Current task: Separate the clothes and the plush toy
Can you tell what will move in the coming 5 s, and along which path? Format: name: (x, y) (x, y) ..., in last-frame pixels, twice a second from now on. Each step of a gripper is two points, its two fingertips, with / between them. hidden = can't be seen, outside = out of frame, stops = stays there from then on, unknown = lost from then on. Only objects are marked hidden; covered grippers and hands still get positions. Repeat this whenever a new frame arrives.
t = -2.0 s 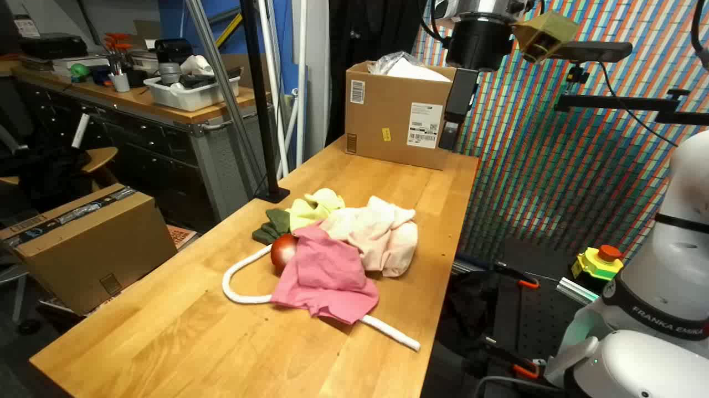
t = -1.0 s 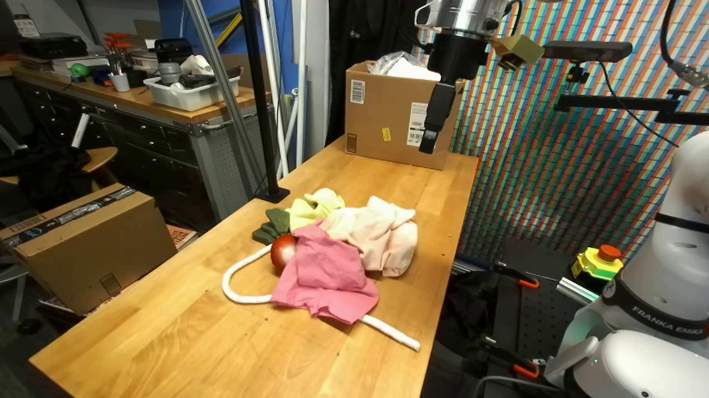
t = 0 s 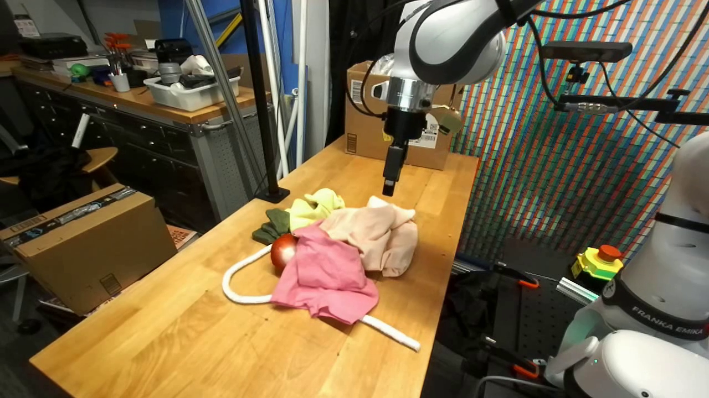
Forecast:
pale peach cloth: (376, 234) (376, 234) (376, 234) (376, 235) (376, 235) (376, 234) (379, 222) (394, 209) (409, 196) (428, 187) (439, 178)
gripper: (393, 180)/(388, 194) (386, 204)/(381, 219) (382, 222)/(378, 240) (381, 227)/(379, 246) (380, 234)/(379, 243) (377, 232)/(376, 234) (382, 205)/(381, 207) (399, 182)/(398, 184) (417, 169)/(416, 171) (437, 157)/(435, 159) (450, 145)/(447, 146)

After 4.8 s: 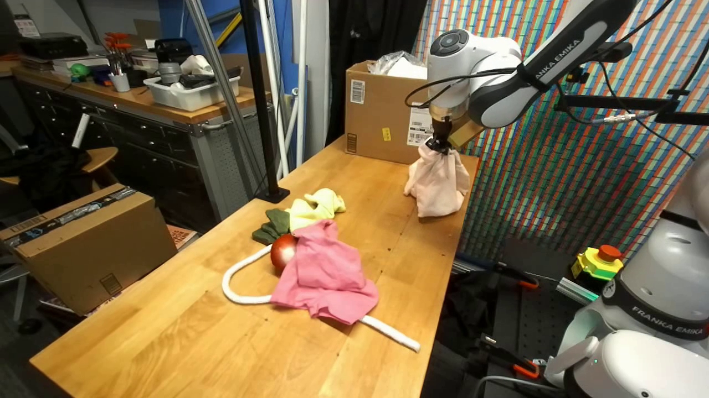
gripper: (447, 150)/(444, 152) (445, 139)/(443, 141) (444, 143)/(435, 149) (440, 147)/(418, 160) (407, 158)/(386, 175) (378, 174)/(363, 192) (351, 181)/(340, 199) (335, 192)/(323, 210) (329, 195)/(318, 212) (331, 193)/(318, 211) (327, 199)/(320, 209)

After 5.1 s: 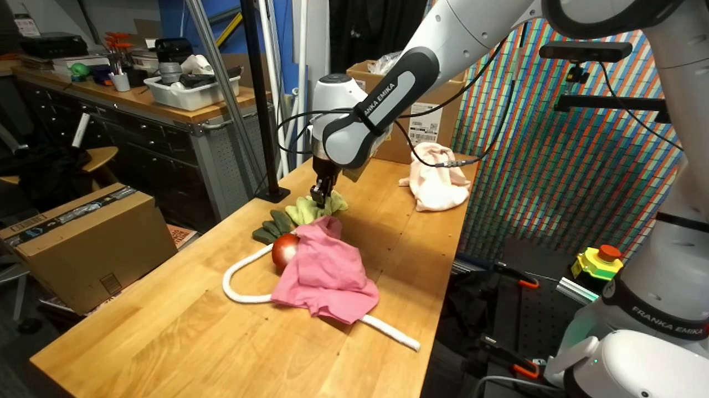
yellow cloth: (315, 209) (322, 199) (332, 185) (342, 171) (346, 163) (338, 167) (333, 173) stops
gripper: (326, 199)/(321, 207) (333, 190)/(331, 192) (344, 163)/(343, 166) (360, 146)/(357, 148) (362, 142)/(360, 143) (352, 150)/(350, 151) (359, 150)/(346, 156) (361, 150)/(339, 163) (356, 161)/(336, 176) (358, 186)/(342, 200) (375, 214)/(369, 226)

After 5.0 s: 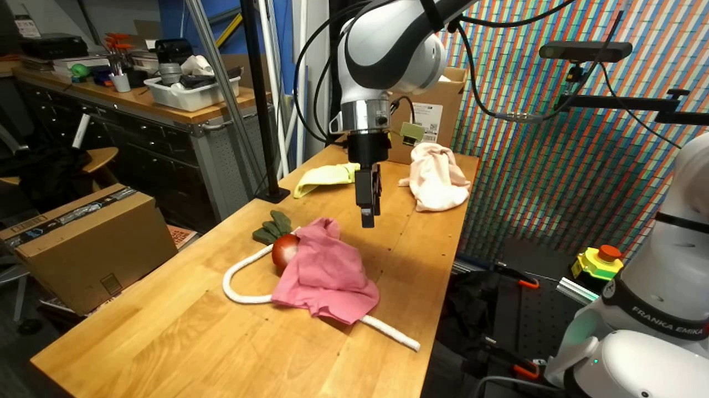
pink cloth: (326, 276) (326, 276) (326, 276) (326, 277) (326, 277) (326, 277) (326, 276) (325, 261) (311, 230) (316, 210) (335, 202)
gripper: (375, 214)/(369, 226) (369, 232)/(365, 246) (339, 241)/(332, 262) (334, 250)/(326, 276) (335, 248)/(327, 275) (327, 247)/(317, 275) (327, 255)/(323, 269) (321, 245)/(321, 247) (309, 207)/(308, 208) (320, 179)/(319, 180) (341, 173)/(340, 174)

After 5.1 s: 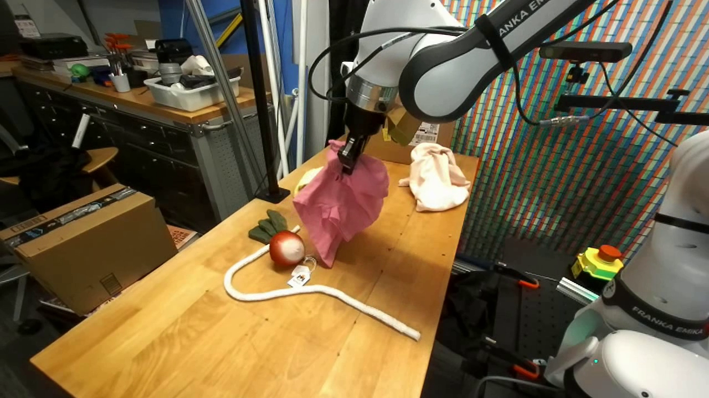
pink cloth: (341, 200) (364, 192) (383, 195) (392, 209) (396, 226) (397, 236) (394, 240) (392, 244) stops
gripper: (347, 170)/(346, 171) (369, 160)/(369, 161) (385, 163)/(384, 164) (392, 177)/(391, 179) (393, 201)/(392, 203) (396, 216)/(395, 217) (395, 222)/(395, 225) (394, 212)/(391, 230) (385, 197)/(381, 222) (364, 198)/(360, 223) (343, 211)/(340, 237)

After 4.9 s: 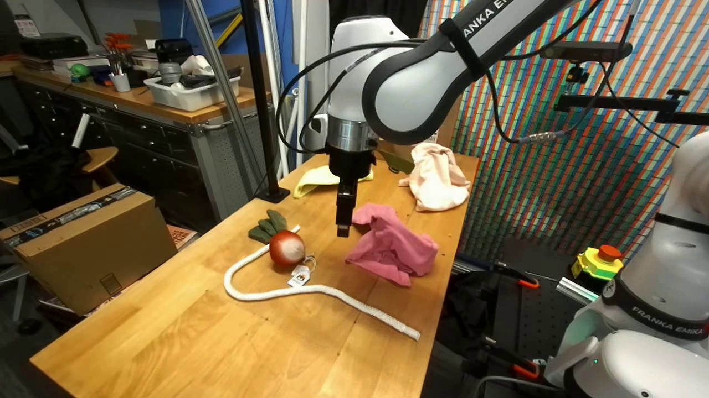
red plush radish with green leaves: (279, 240) (279, 240) (279, 240) (279, 240) (279, 240) (279, 240) (279, 240) (279, 239) (276, 237) (274, 235) (260, 230)
gripper: (345, 209)/(343, 234) (324, 226)/(323, 254) (301, 236)/(300, 267) (289, 241)/(285, 273) (285, 232)/(280, 265) (284, 228)/(280, 261) (288, 230)/(285, 262) (286, 229)/(282, 257) (284, 237)/(283, 248) (279, 234)/(278, 239) (265, 224)/(264, 230)

